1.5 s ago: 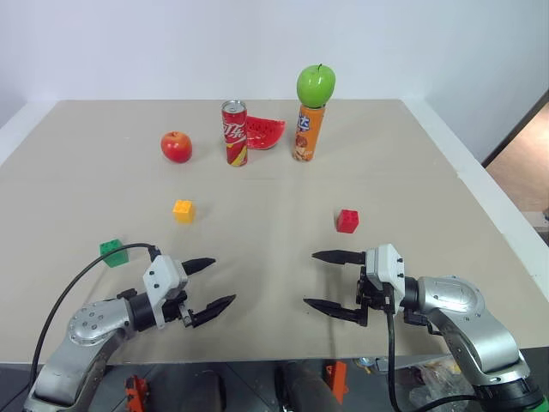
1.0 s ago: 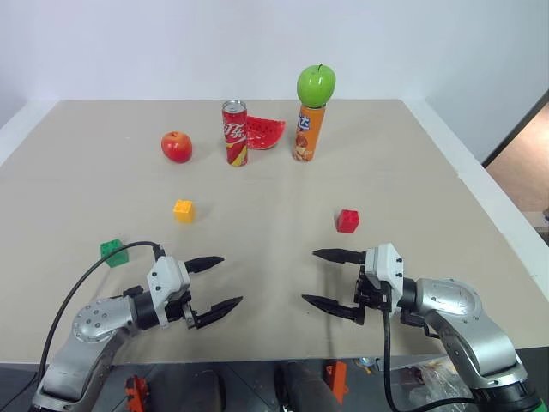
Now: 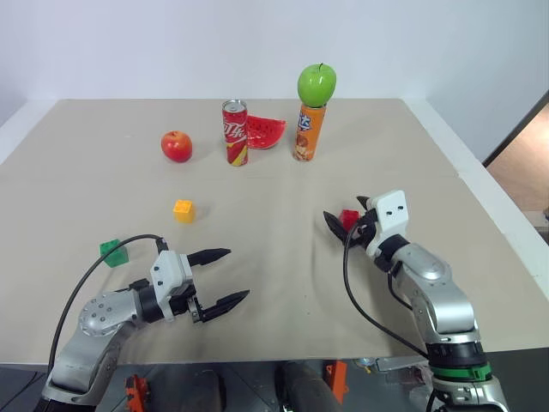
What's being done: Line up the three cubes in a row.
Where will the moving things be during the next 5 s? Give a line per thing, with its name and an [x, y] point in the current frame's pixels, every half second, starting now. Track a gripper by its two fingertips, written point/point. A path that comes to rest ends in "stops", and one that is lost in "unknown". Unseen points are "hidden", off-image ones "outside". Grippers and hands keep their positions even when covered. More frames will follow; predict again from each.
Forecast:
red toy cube: [347, 221] [347, 221] [347, 221] [348, 220] [351, 217] [290, 214] [270, 252] [268, 252] [271, 254] stops
left gripper: [231, 251]/[250, 291] [233, 253]/[251, 294] [236, 255]/[253, 297] [238, 256]/[254, 300] [237, 258]/[253, 301] [215, 256]/[236, 294] [202, 262]/[225, 298] [206, 258]/[229, 295] [209, 257]/[232, 295] [191, 252]/[218, 283] [154, 252]/[185, 269]
right gripper: [357, 197]/[323, 211] [361, 203]/[326, 214] [366, 210]/[328, 218] [361, 218]/[336, 222] [363, 216]/[341, 221] [293, 210]/[282, 225] [272, 244]/[269, 264] [270, 243]/[267, 264] [274, 241]/[271, 265] [274, 221]/[278, 260] [273, 216]/[277, 257]

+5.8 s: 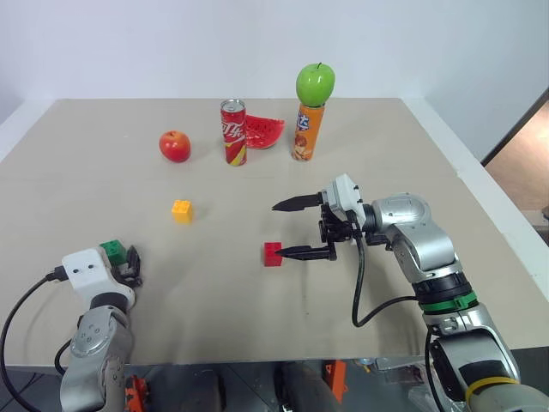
green toy cube: [113, 253] [155, 251] [203, 249] [222, 246] [230, 251] [237, 255] stops
left gripper: [96, 252]/[133, 246] [146, 249]/[165, 253] [199, 245]/[212, 258] [219, 239]/[229, 257] [230, 243]/[237, 262] [237, 244]/[240, 270] [208, 227]/[219, 263] [164, 210]/[196, 224] [156, 204]/[192, 204] [164, 205]/[192, 203] [162, 211]/[185, 208]
right gripper: [272, 209]/[274, 252] [274, 208]/[276, 251] [277, 206]/[278, 249] [280, 207]/[280, 249] [283, 209]/[283, 251] [286, 211]/[285, 253] [288, 213]/[287, 255] [290, 205]/[287, 245] [293, 187]/[286, 222] [293, 183]/[284, 218] [293, 181]/[282, 216]

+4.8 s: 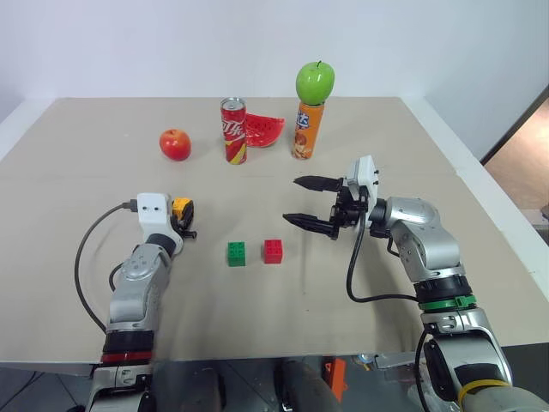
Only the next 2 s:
yellow toy cube: [181, 209] [172, 229] [177, 243] [184, 245] [186, 248]
left gripper: [169, 205]/[191, 203] [160, 224]/[183, 221] [166, 238]/[189, 236] [172, 240]/[196, 238] [170, 243]/[202, 243]
right gripper: [293, 181]/[282, 215] [291, 184]/[282, 219] [290, 188]/[282, 224] [292, 191]/[284, 226] [292, 192]/[284, 228]

